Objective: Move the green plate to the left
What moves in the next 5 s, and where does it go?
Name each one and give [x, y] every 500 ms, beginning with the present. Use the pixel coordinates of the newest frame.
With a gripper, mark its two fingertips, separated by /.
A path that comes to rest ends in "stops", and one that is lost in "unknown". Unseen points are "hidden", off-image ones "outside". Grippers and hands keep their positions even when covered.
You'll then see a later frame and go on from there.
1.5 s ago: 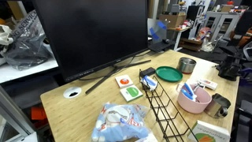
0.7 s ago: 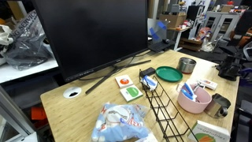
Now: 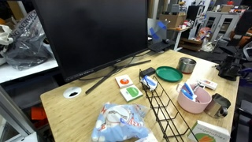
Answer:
black robot gripper: outside outside [190, 47]/[202, 43] [188, 48]/[201, 45] [185, 49]/[199, 46] [185, 50]/[199, 46] [182, 53]/[196, 49] [175, 59]/[188, 57] [171, 64]/[183, 61] [168, 68]/[180, 65] [164, 72]/[176, 69]

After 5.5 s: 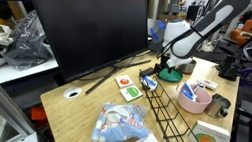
green plate: [169, 74] [169, 74] [171, 74] [171, 72] [165, 65] [158, 57] [149, 57] [147, 57] [131, 64] [112, 73] [101, 82]
black robot gripper: [157, 76]/[169, 73] [154, 77]/[166, 75] [159, 77]/[162, 75] [159, 72]/[161, 71] [155, 66]/[157, 64] [150, 59]/[151, 57] [143, 62]/[145, 59] [141, 63]/[143, 60] [128, 72]/[130, 69] [112, 83]/[113, 80] [103, 93]/[104, 90]

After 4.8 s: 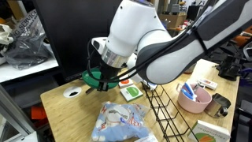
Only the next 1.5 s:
green plate: [100, 78] [102, 87] [103, 93] [104, 93]
black robot gripper: [102, 90]/[104, 86] [104, 99]/[105, 95] [101, 104]/[106, 97] [91, 101]/[108, 86]

